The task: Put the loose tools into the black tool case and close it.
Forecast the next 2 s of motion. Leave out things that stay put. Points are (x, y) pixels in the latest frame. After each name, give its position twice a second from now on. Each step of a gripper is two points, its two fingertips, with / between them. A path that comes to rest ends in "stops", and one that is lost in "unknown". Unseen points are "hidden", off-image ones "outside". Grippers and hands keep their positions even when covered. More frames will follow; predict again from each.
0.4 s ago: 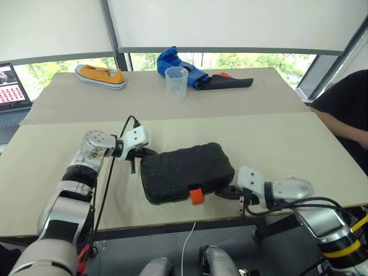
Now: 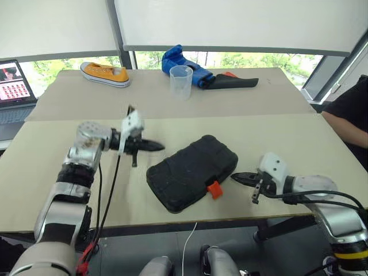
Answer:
left gripper: (165, 147)/(164, 148) (194, 167)/(193, 170) (195, 167)/(194, 169) (197, 167)/(196, 169) (200, 167)/(199, 170)
right gripper: (231, 175)/(231, 177) (223, 185)/(223, 186) (215, 181)/(215, 183) (208, 177)/(208, 180) (203, 175)/(203, 177)

